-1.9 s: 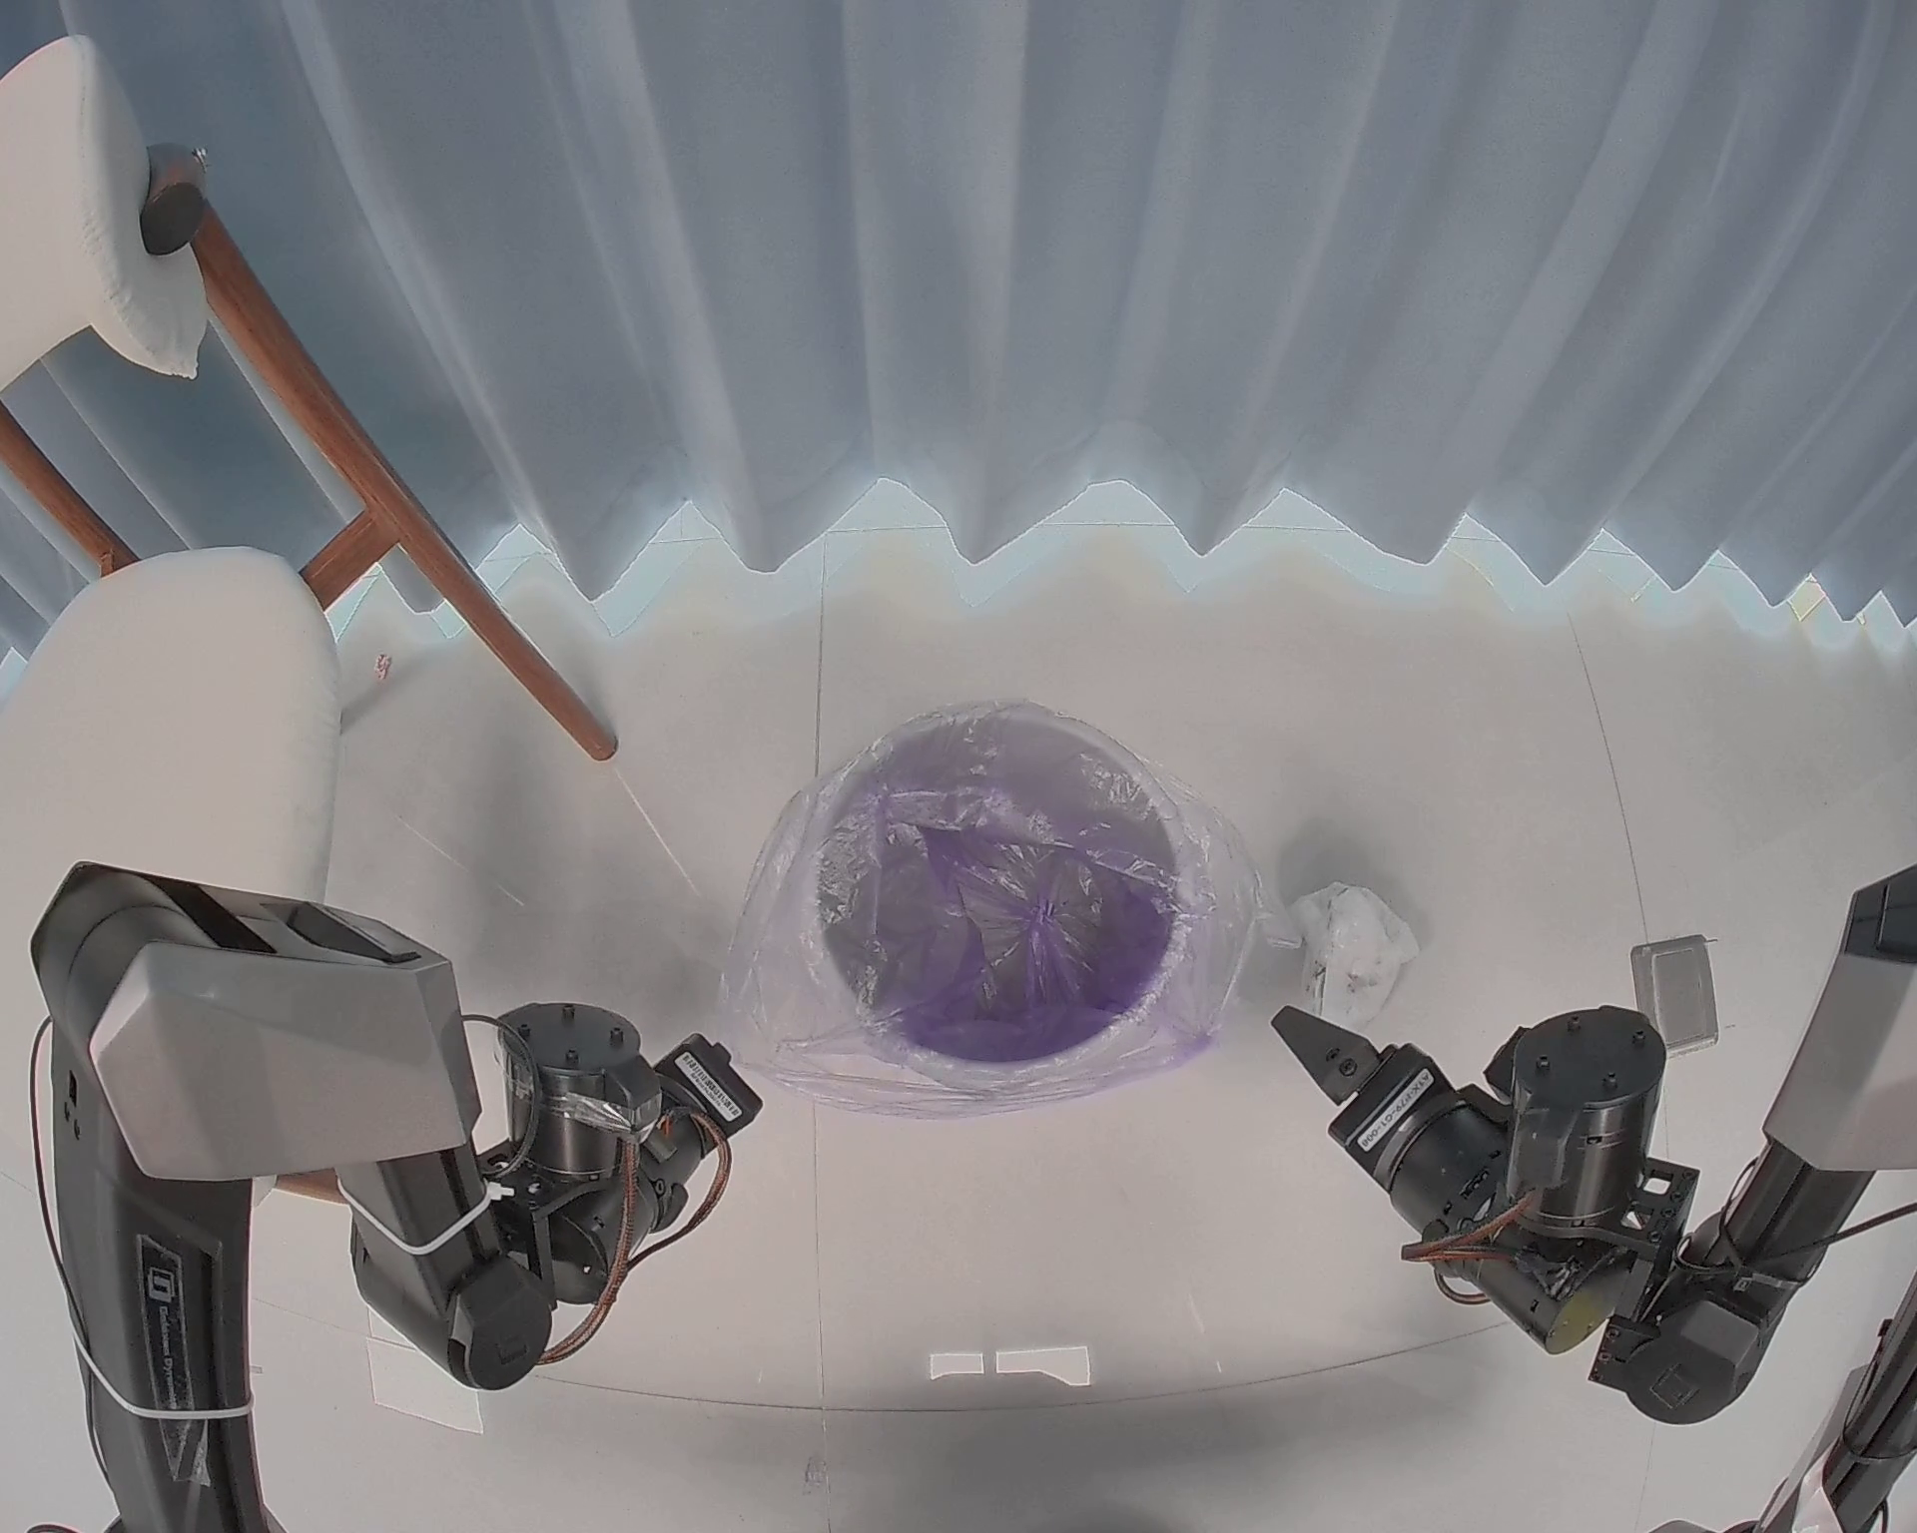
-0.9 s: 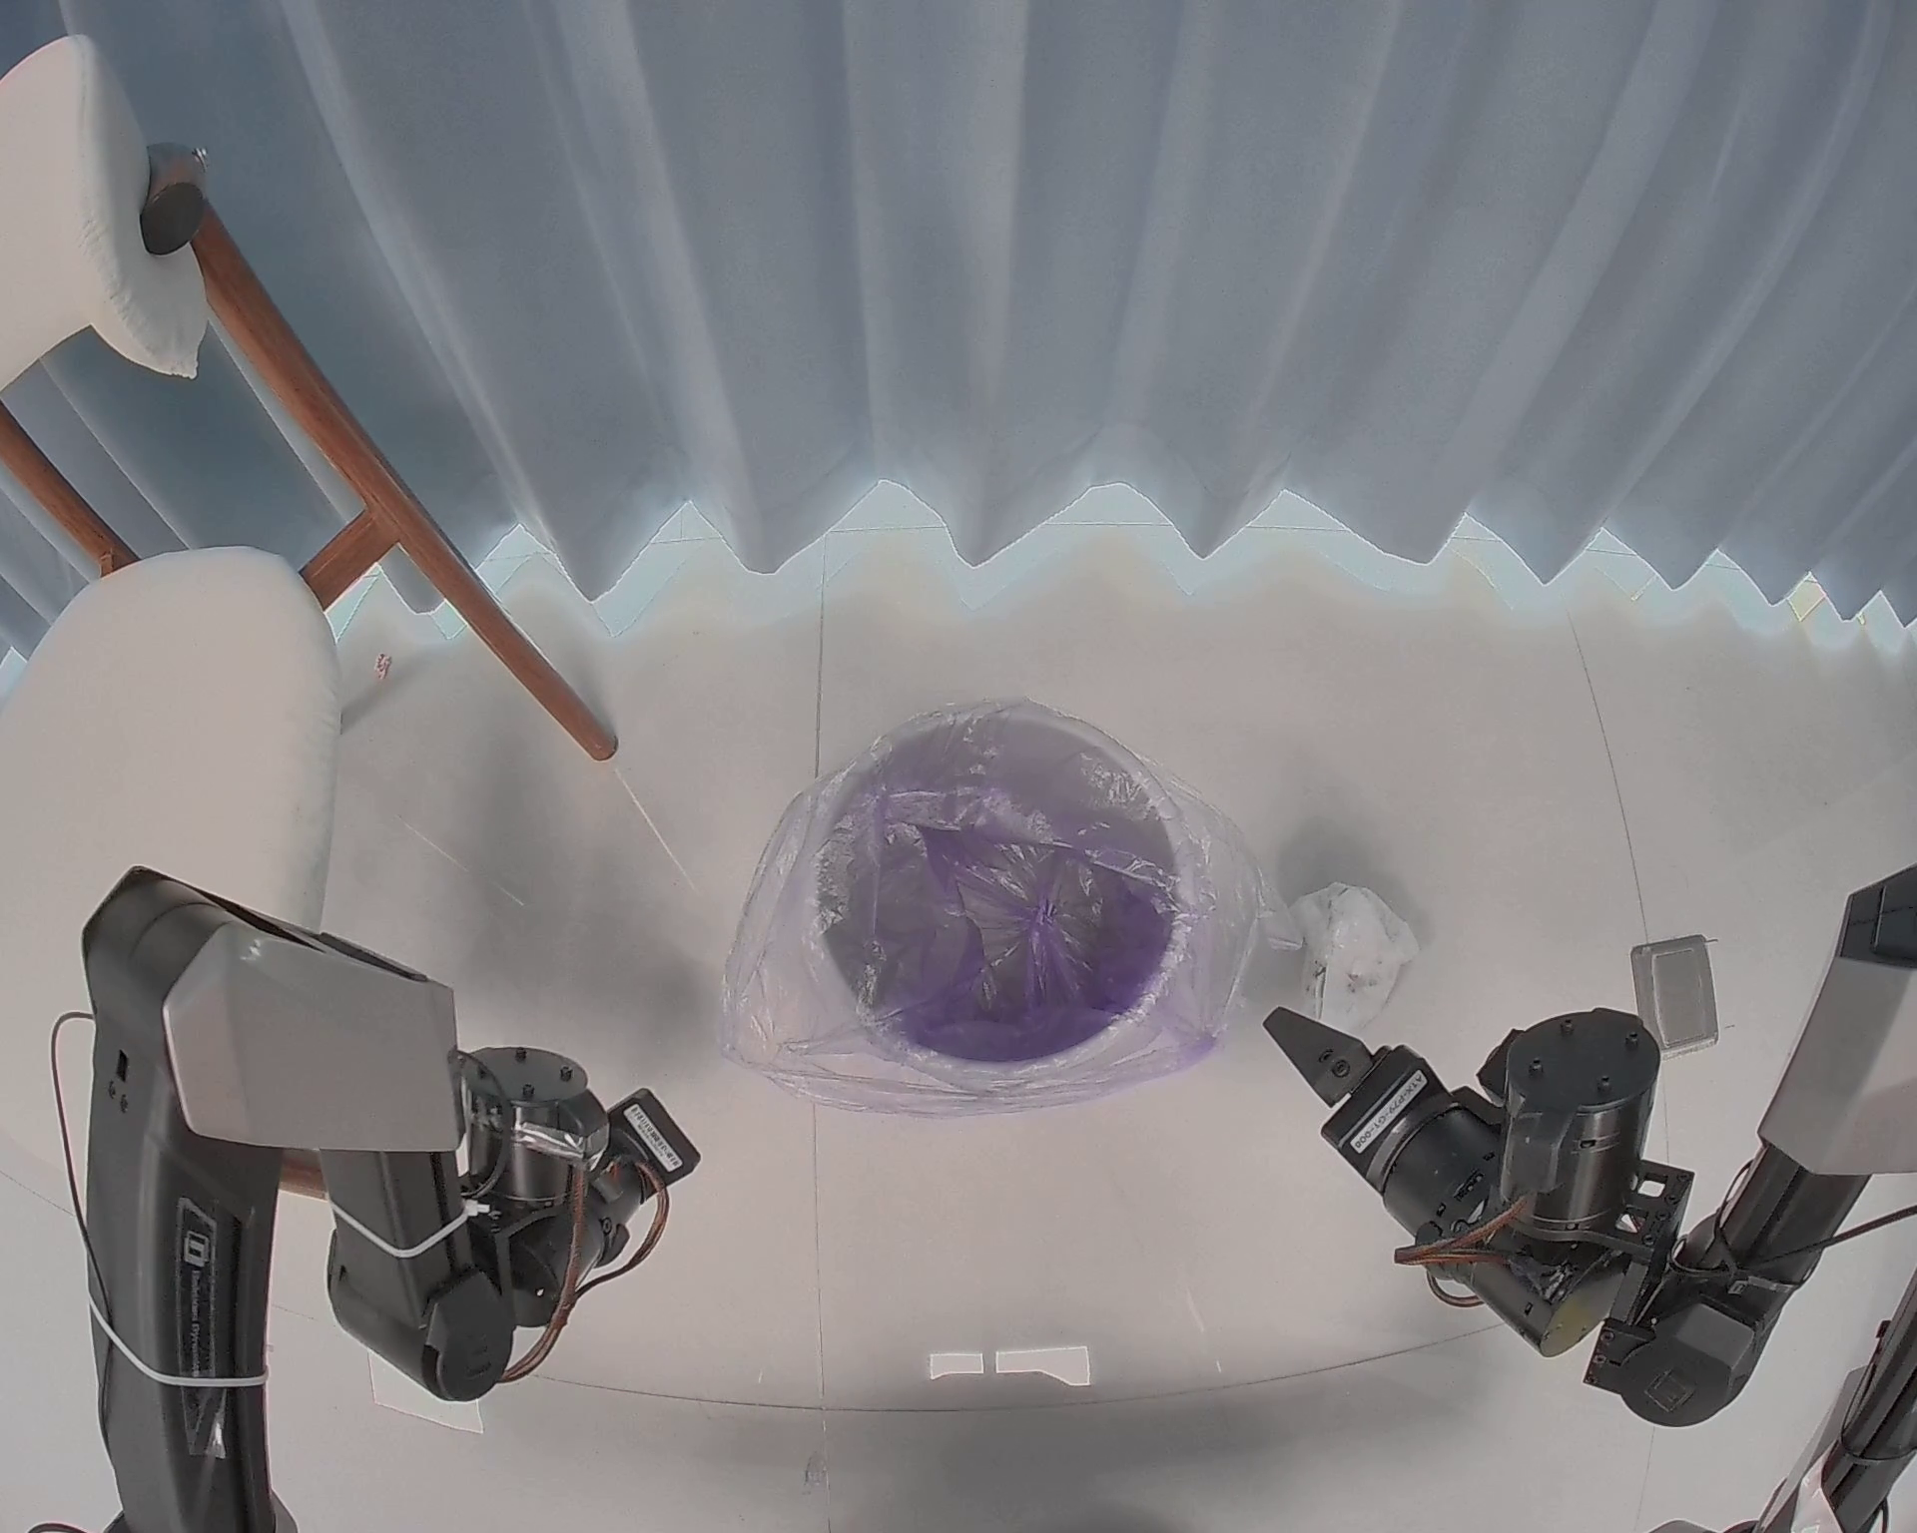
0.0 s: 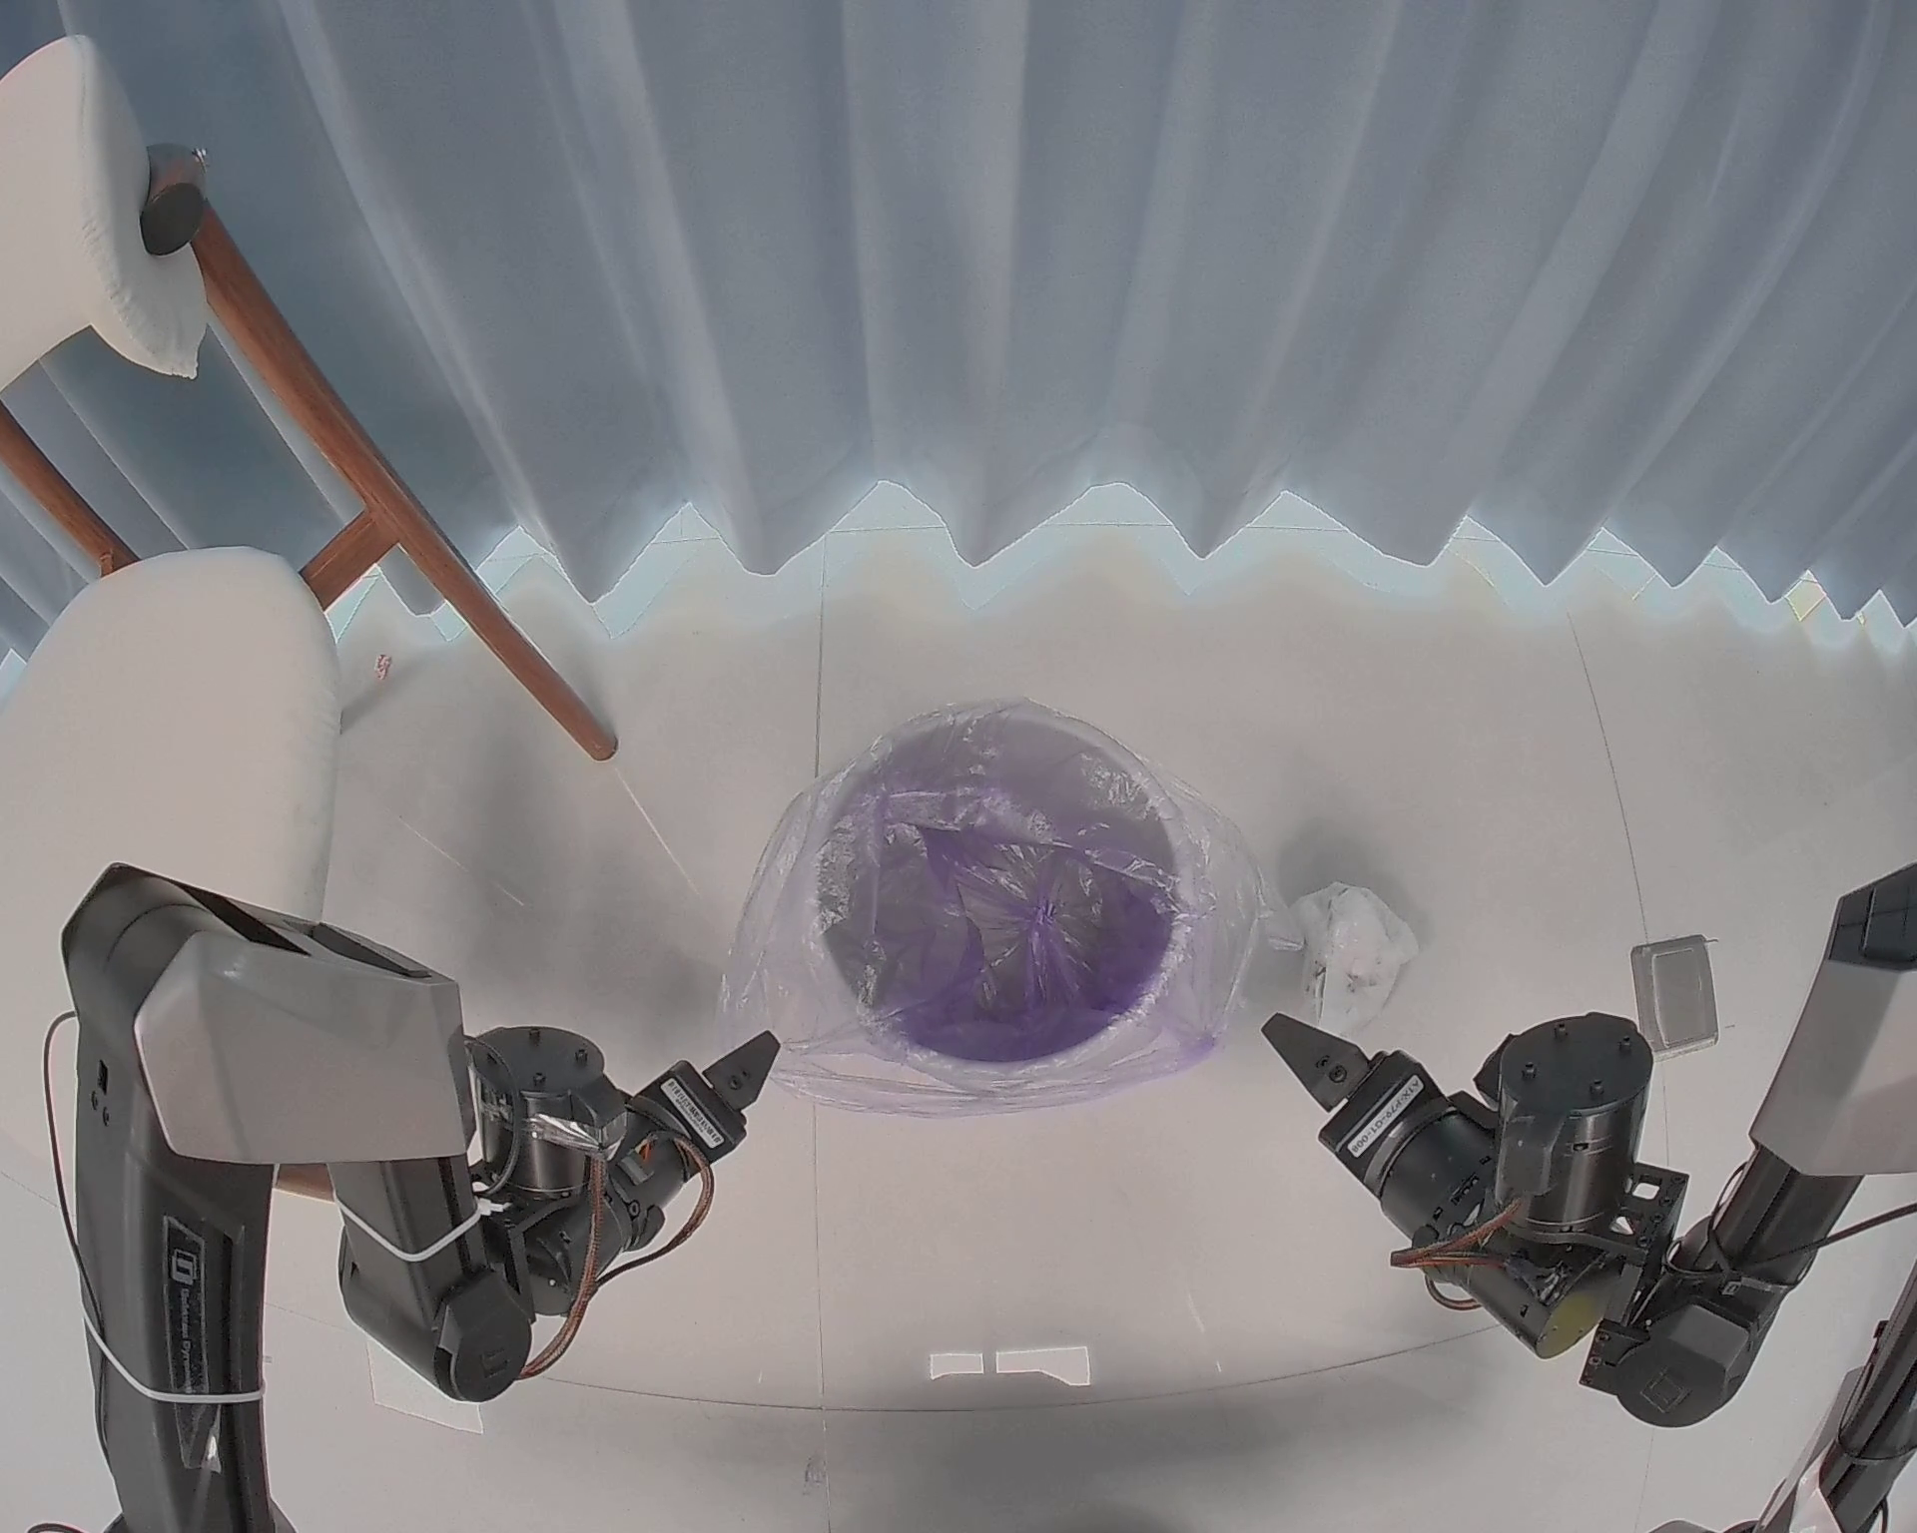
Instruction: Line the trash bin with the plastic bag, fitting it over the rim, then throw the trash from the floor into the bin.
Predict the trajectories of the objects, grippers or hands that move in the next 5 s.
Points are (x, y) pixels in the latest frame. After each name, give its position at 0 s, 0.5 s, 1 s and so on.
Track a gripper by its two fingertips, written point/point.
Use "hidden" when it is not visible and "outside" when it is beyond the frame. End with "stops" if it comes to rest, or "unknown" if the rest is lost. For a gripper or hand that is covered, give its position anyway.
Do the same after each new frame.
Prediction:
robot's left gripper: (672, 1112)/(769, 1044) (728, 1073)/(743, 1063) (710, 1075)/(714, 1072) (716, 1077)/(721, 1074) (663, 1138)/(749, 1081) (590, 1113)/(687, 1033) (435, 972)/(561, 953) (109, 960)/(220, 949) (147, 1275)/(288, 1351) (60, 1285)/(181, 1322) (26, 1282)/(142, 1302)
robot's right gripper: (1278, 1033)/(1361, 1124) (1306, 1006)/(1390, 1097) (1352, 1005)/(1432, 1096) (1333, 1012)/(1416, 1101) (1313, 1027)/(1399, 1113) (1171, 1025)/(1280, 1115) (1056, 1020)/(1172, 1115) (1038, 1029)/(1155, 1126) (1037, 1022)/(1154, 1119) (1022, 1002)/(1134, 1113) (1013, 1010)/(1112, 1130)

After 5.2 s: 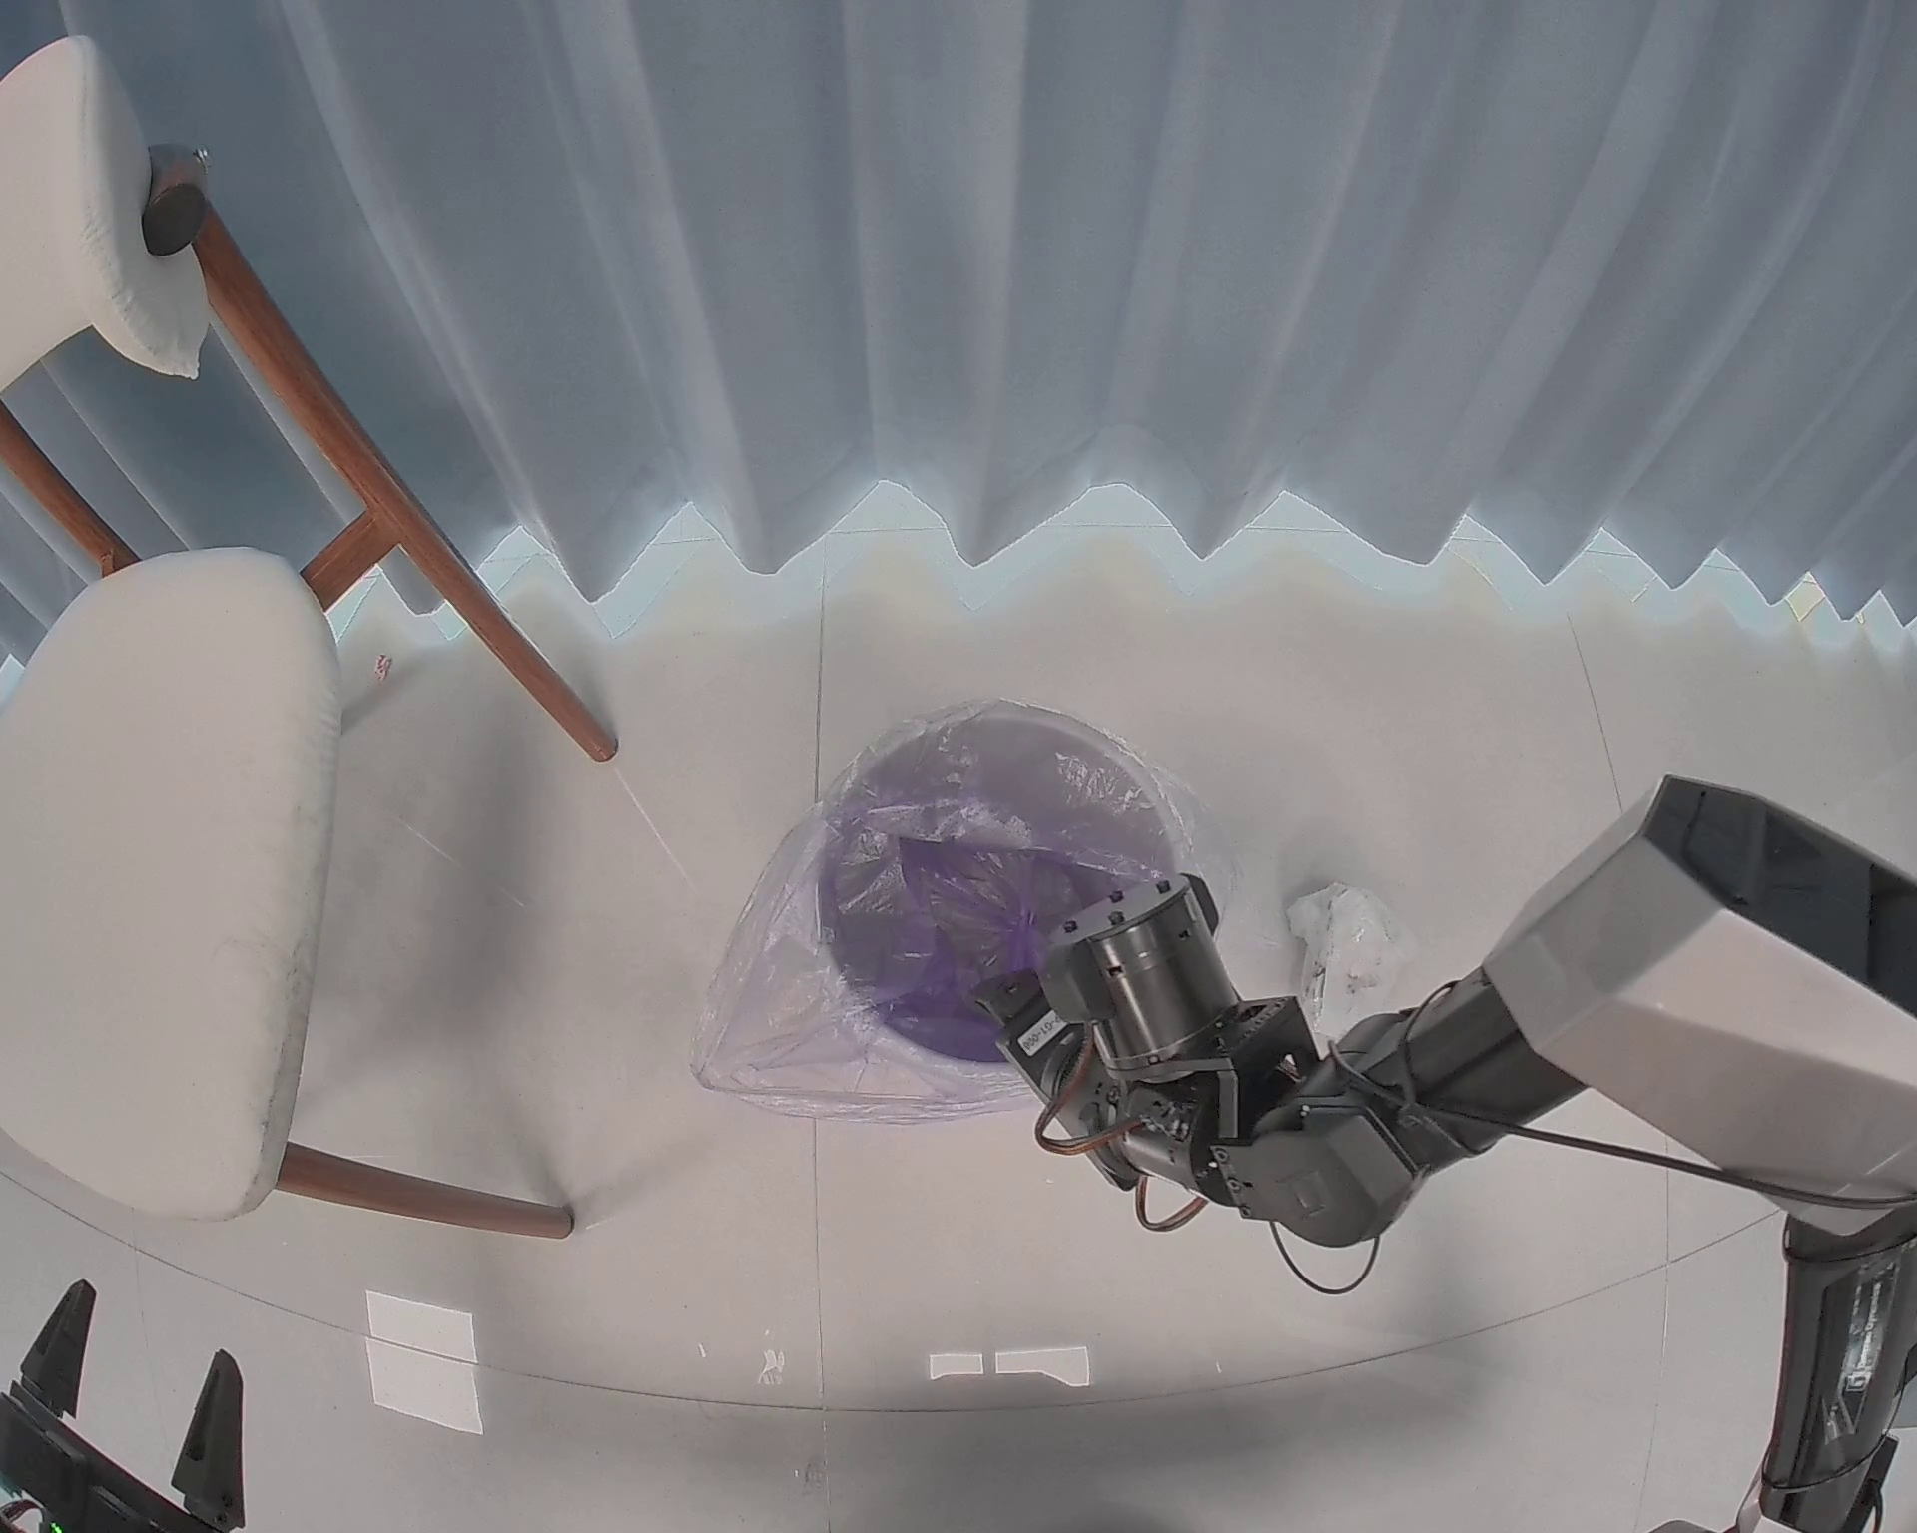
round white trash bin: (997, 889) (937, 926) (875, 973) (849, 1031) (892, 1104) (927, 1184) (983, 1243) (1028, 1291) (1048, 1303) (1015, 1261) (983, 1156)
purple plastic bag: (973, 919) (934, 945) (875, 994) (839, 1066) (888, 1142) (924, 1197) (975, 1245) (1021, 1282) (1040, 1289) (1008, 1244) (977, 1156)
robot's left gripper: (89, 1288)/(224, 1359) (94, 1291)/(230, 1364) (94, 1291)/(230, 1364) (94, 1291)/(230, 1364) (94, 1291)/(230, 1364) (94, 1291)/(230, 1364) (94, 1291)/(231, 1364) (95, 1292)/(231, 1364) (94, 1291)/(231, 1363) outside/(53, 1244) (154, 925)/(96, 986)
robot's right gripper: (986, 1002)/(1082, 1120) (968, 1008)/(1054, 1109) (969, 1125)/(982, 1138) (977, 1144)/(991, 1157) (1059, 1191)/(1077, 1199) (1116, 1233)/(1134, 1237) (1174, 1245)/(1191, 1244) (1217, 1273)/(1234, 1269) (1247, 1270)/(1263, 1266) (1216, 1220)/(1233, 1215) (1163, 1107)/(1180, 1103)

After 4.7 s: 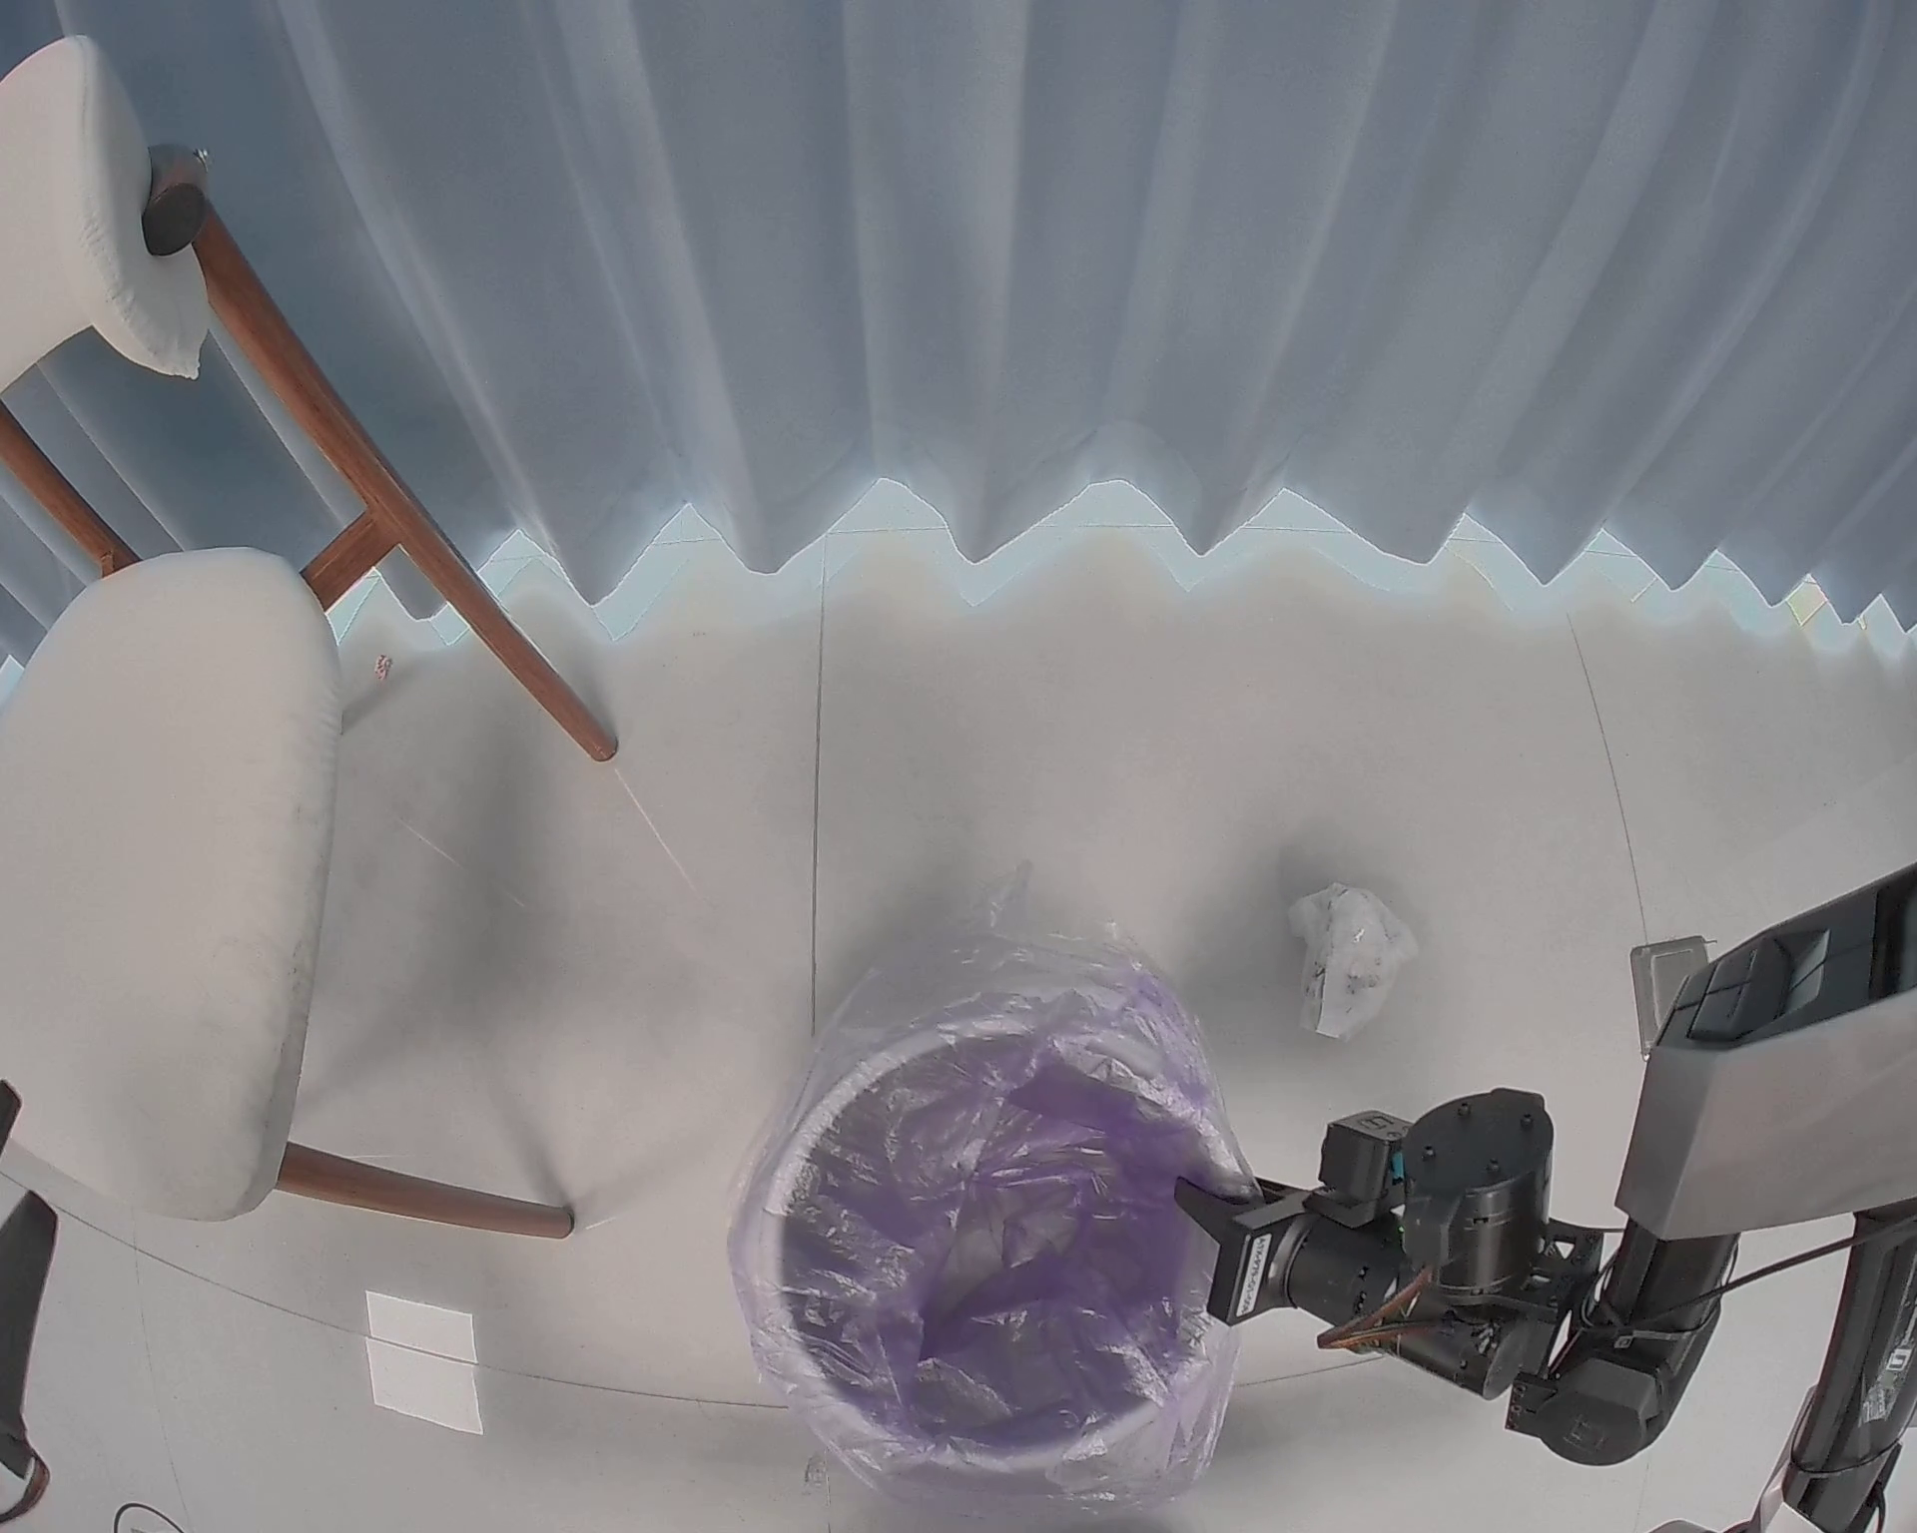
round white trash bin: (997, 1240) (977, 1114) (978, 1070) (972, 1058) (962, 1051) (957, 1029) (951, 1014) (945, 1035) (943, 1088) (953, 1080) (966, 1023)
purple plastic bag: (991, 1222) (970, 1123) (969, 1094) (963, 1089) (953, 1087) (948, 1074) (943, 1065) (940, 1081) (942, 1119) (948, 1112) (955, 1058)
robot's left gripper: (6, 1094)/(38, 1212) (304, 879)/(300, 889) (445, 923)/(496, 889) (458, 951)/(513, 923) (516, 968)/(583, 946) (566, 981)/(619, 927) (592, 1011)/(650, 958) (611, 1022)/(683, 974) (665, 1035)/(678, 1029) (672, 1044)/(676, 1042) (633, 1003)/(637, 1000)
robot's right gripper: (1189, 1192)/(1206, 1187) (1167, 1078)/(1184, 1076) (1181, 1050)/(1195, 1050) (1178, 1002)/(1194, 1003) (1167, 1023)/(1182, 1025) (1156, 1003)/(1170, 1008) (1156, 997)/(1169, 1002) (1148, 1014)/(1162, 1017) (1138, 1028)/(1153, 1031) (1141, 997)/(1156, 1000) (1166, 931)/(1179, 938)

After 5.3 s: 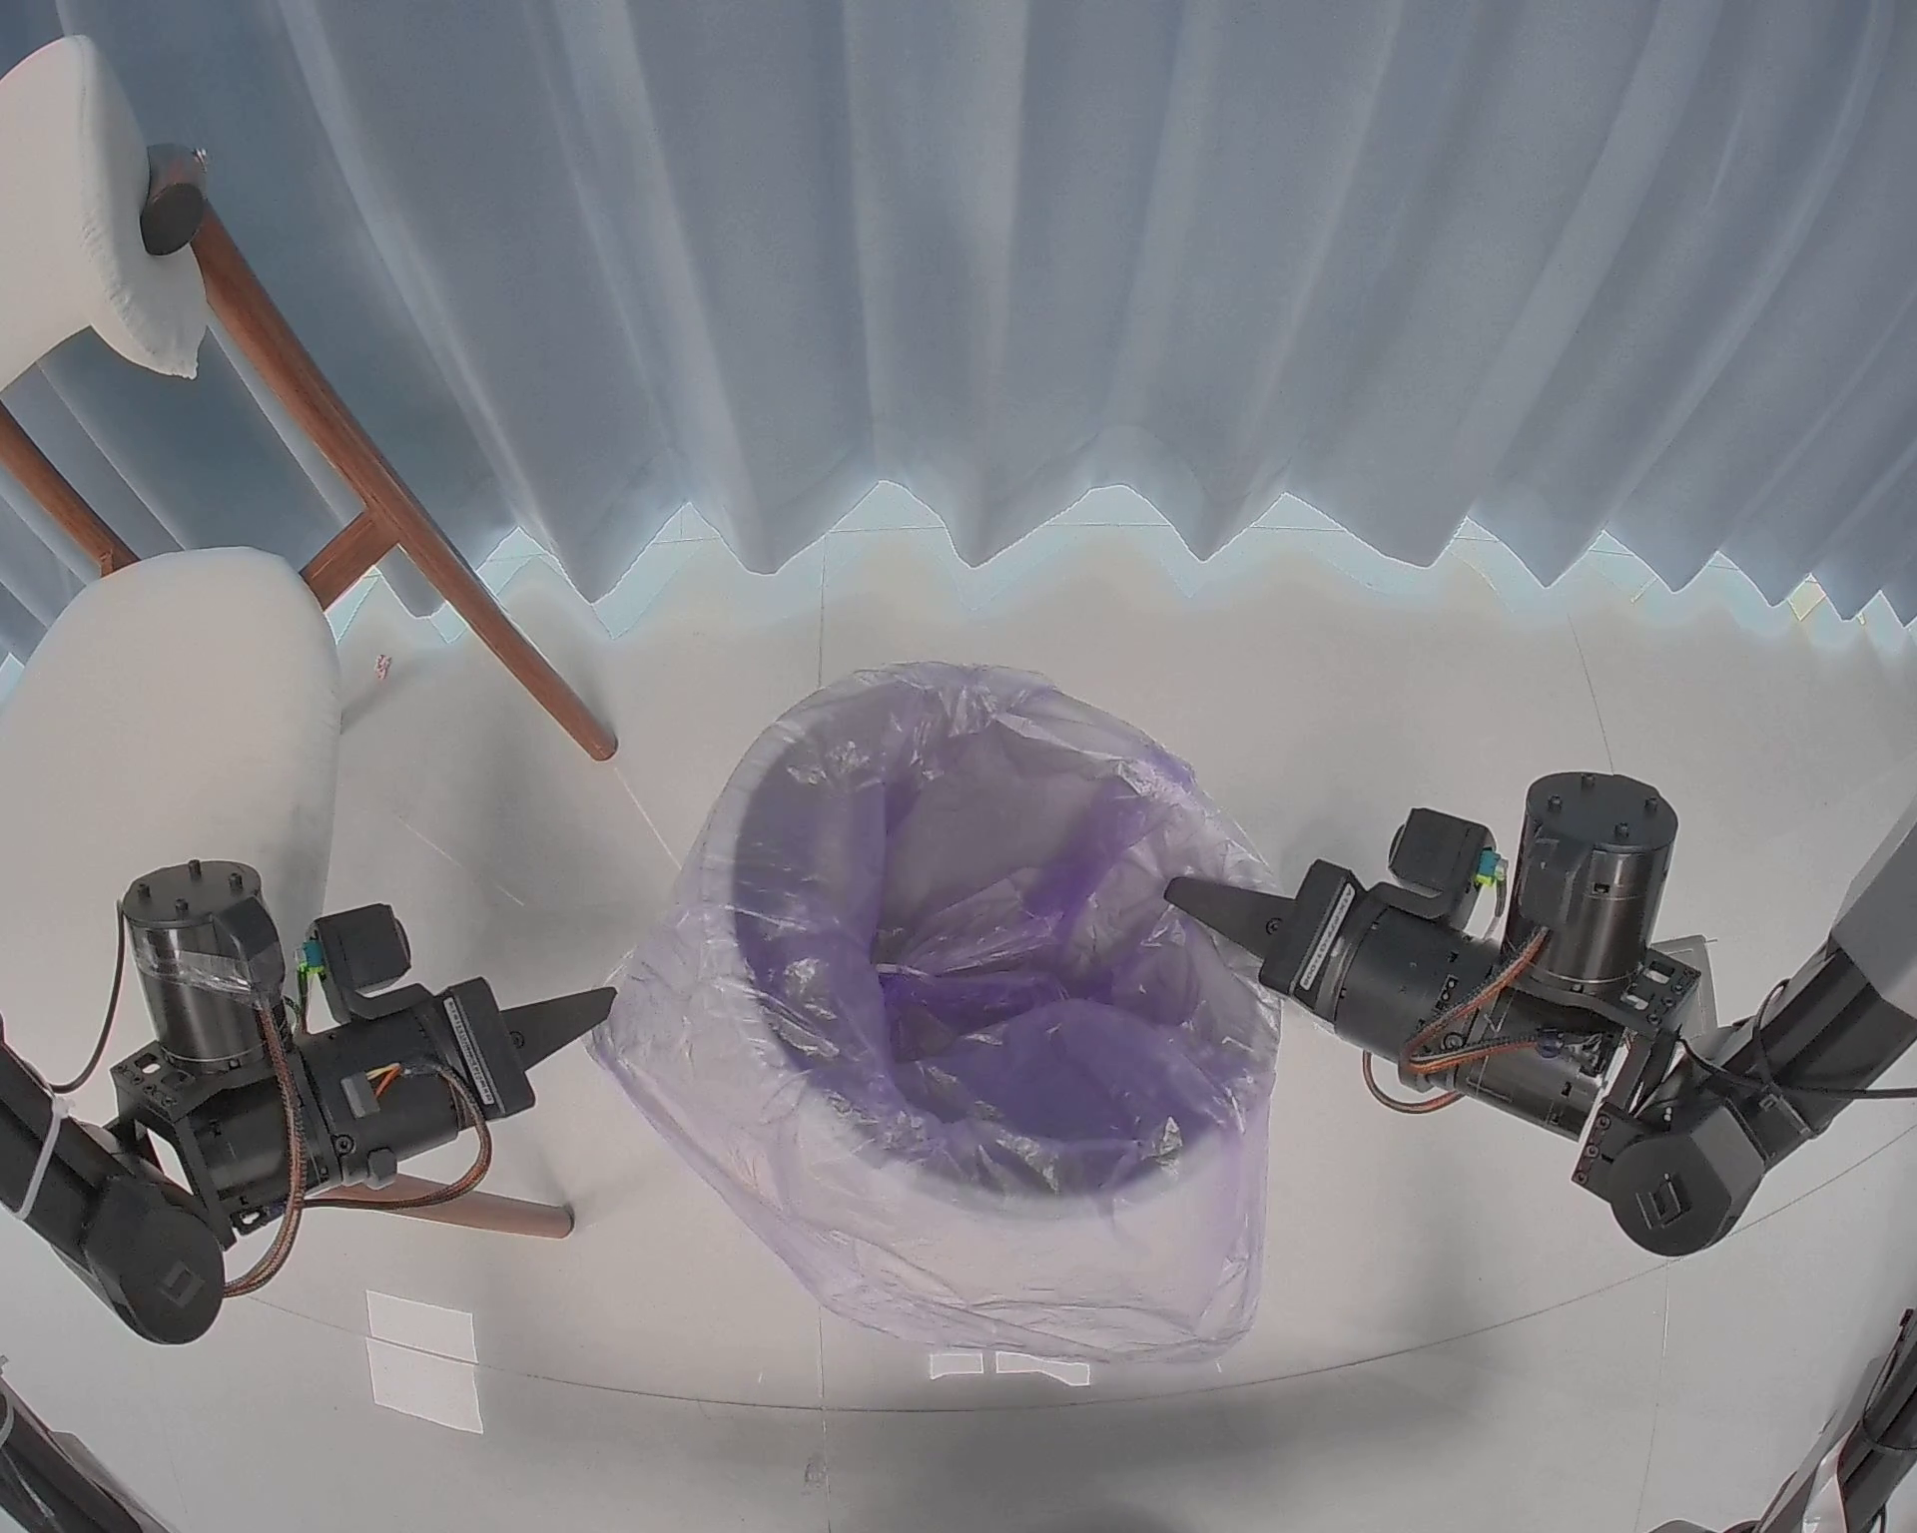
round white trash bin: (973, 982) (979, 939) (992, 917) (1021, 837) (1011, 777) (971, 776) (950, 778) (939, 778) (958, 753) (975, 735) (993, 780)
purple plastic bag: (958, 1018) (967, 971) (983, 948) (1017, 862) (1012, 798) (971, 804) (944, 812) (928, 814) (943, 785) (961, 766) (984, 814)
robot's left gripper: (611, 1002)/(615, 1001) (601, 952)/(605, 950) (594, 974)/(655, 954) (580, 924)/(666, 881) (639, 959)/(739, 923) (703, 1000)/(813, 963) (718, 993)/(822, 944) (756, 952)/(761, 949) (720, 952)/(725, 949) (706, 981)/(730, 968) (652, 1007)/(761, 953)
robot's right gripper: (1178, 897)/(1190, 906) (1192, 863)/(1203, 874) (1199, 844)/(1210, 855) (1236, 780)/(1247, 793) (1217, 758)/(1226, 775) (1177, 760)/(1188, 776) (1155, 765)/(1167, 781) (1144, 765)/(1156, 781) (1167, 727)/(1178, 745) (1187, 707)/(1197, 725) (1196, 733)/(1208, 748)

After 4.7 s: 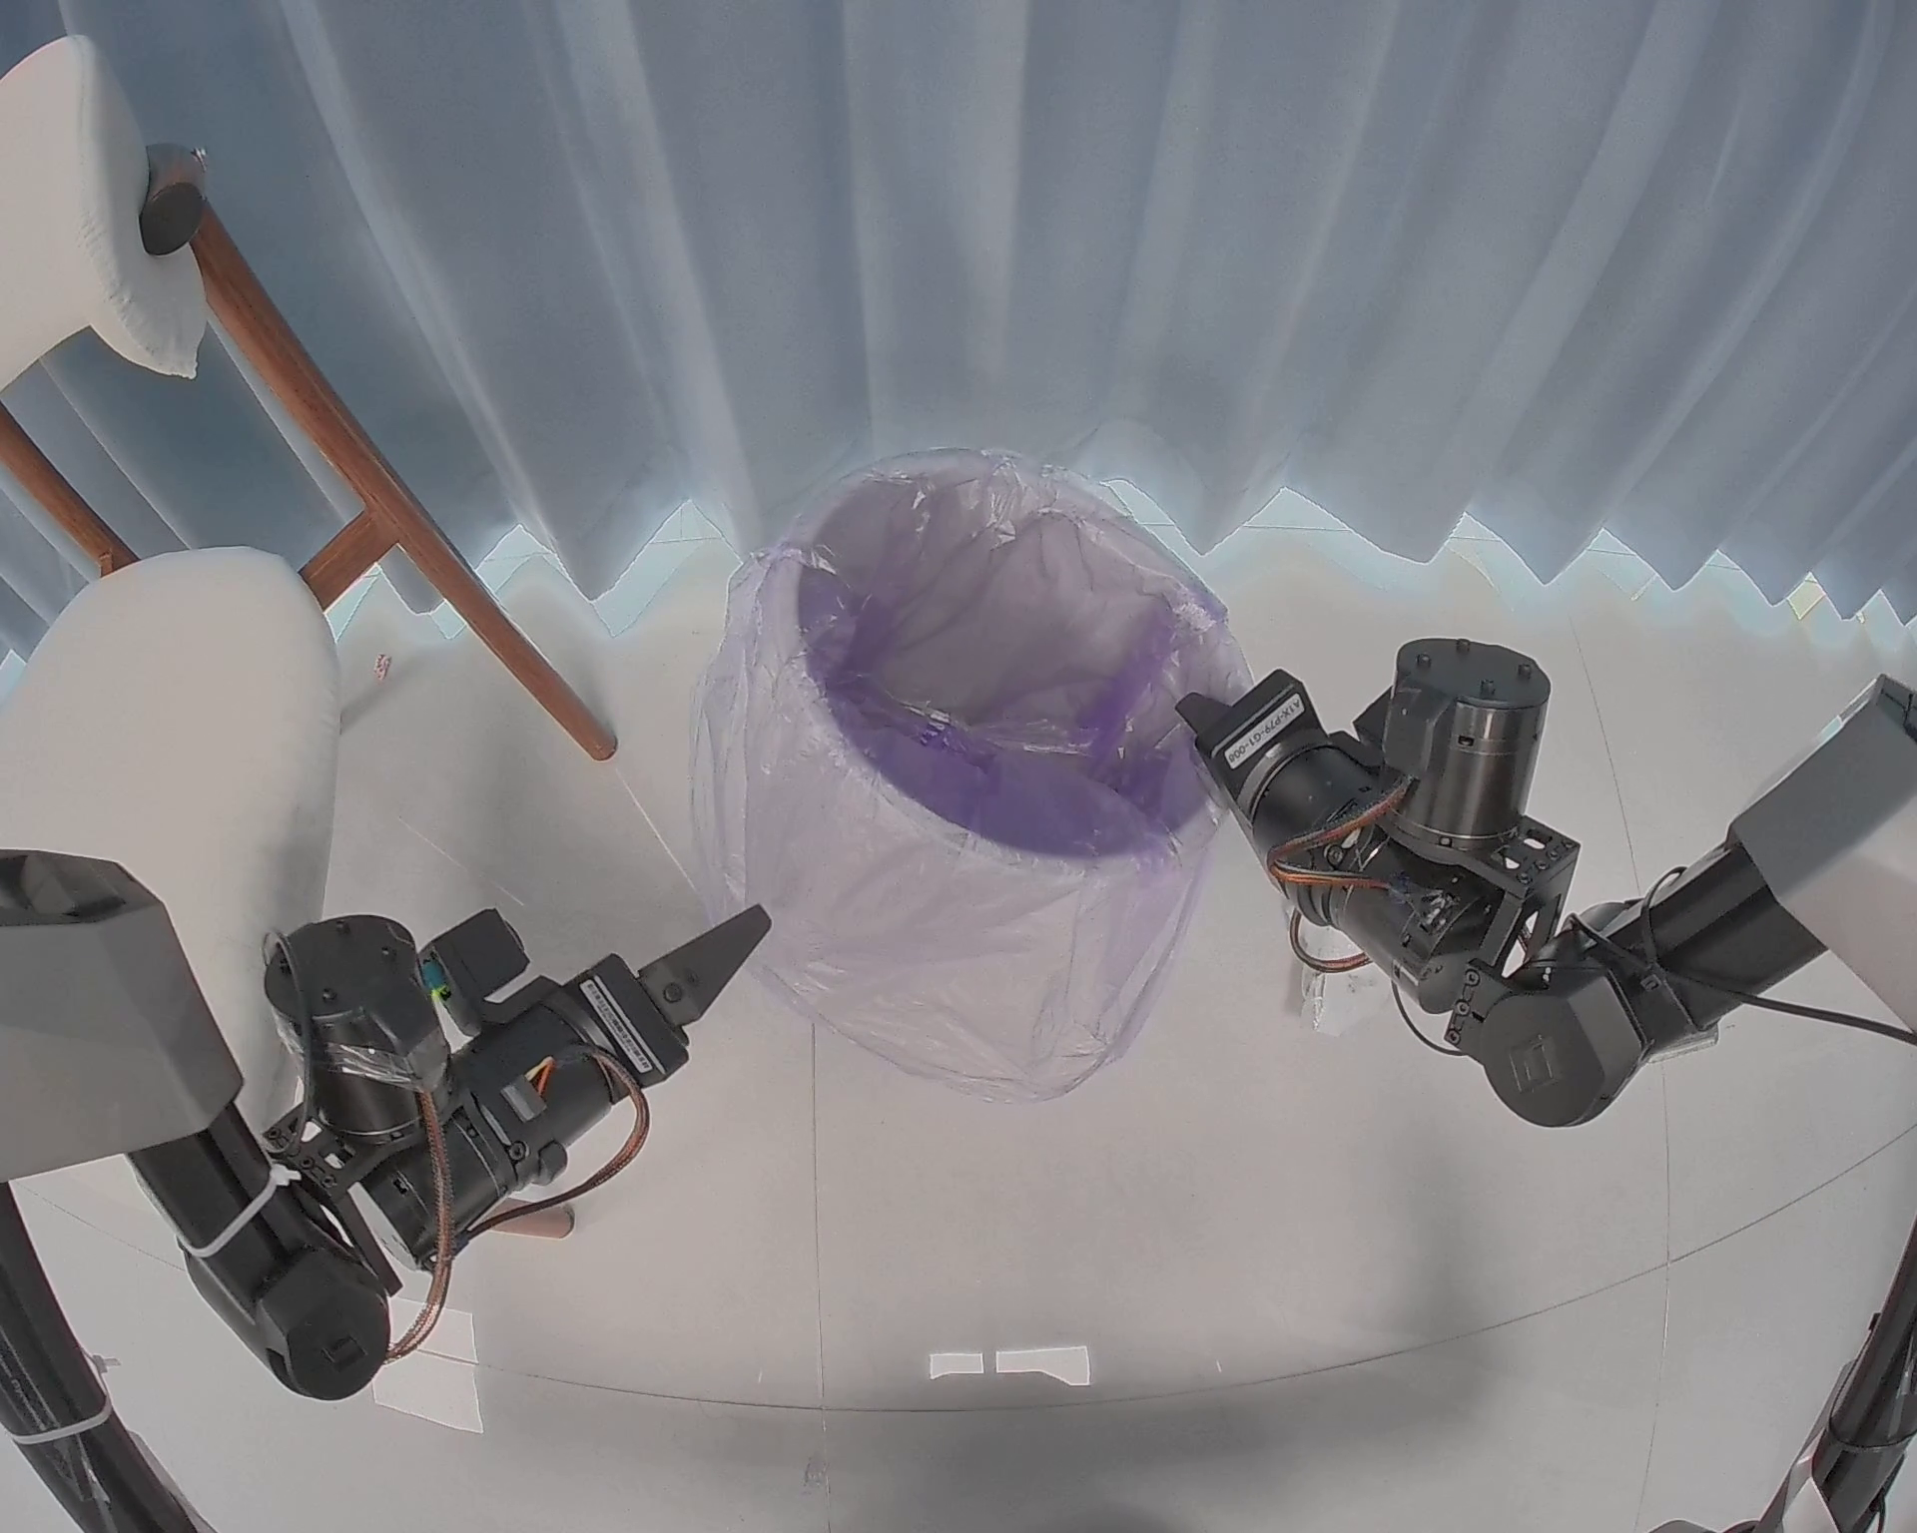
round white trash bin: (977, 737) (1003, 808) (1015, 898) (991, 940) (966, 982) (947, 1009) (941, 975) (902, 943) (873, 979) (860, 983) (870, 995)
purple plastic bag: (968, 770) (995, 844) (1030, 913) (1005, 949) (979, 984) (958, 1007) (952, 978) (921, 952) (898, 1000) (889, 1013) (896, 1025)
robot's left gripper: (668, 971)/(759, 919) (647, 1034)/(762, 981) (677, 1047)/(804, 987) (702, 1076)/(834, 1018) (722, 1076)/(823, 1031) (767, 1069)/(782, 1062) (756, 1043)/(771, 1036) (710, 982)/(723, 975) (660, 971)/(671, 966) stops
robot's right gripper: (1191, 713)/(1201, 730) (1203, 760)/(1217, 772) (1199, 822)/(1217, 824) (1161, 877)/(1180, 876) (1123, 914)/(1143, 912) (1113, 916)/(1136, 913) (1078, 859)/(1213, 864) (1237, 672)/(1313, 725) (1251, 758)/(1322, 797) (1212, 921)/(1289, 907) (1229, 907)/(1304, 892)

